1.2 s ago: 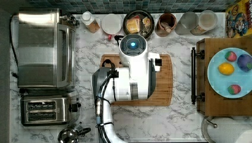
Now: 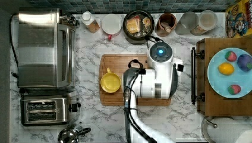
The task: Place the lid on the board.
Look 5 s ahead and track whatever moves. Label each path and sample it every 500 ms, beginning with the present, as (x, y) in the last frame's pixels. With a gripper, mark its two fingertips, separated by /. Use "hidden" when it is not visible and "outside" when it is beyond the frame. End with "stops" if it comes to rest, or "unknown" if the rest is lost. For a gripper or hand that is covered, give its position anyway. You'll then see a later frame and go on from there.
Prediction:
gripper: (160, 77)/(156, 70) (173, 85)/(169, 78) (169, 88)/(166, 81) (167, 87)/(161, 72) (166, 87)/(159, 72) (166, 88)/(159, 72) (166, 89)/(159, 73) (163, 89)/(156, 74) stops

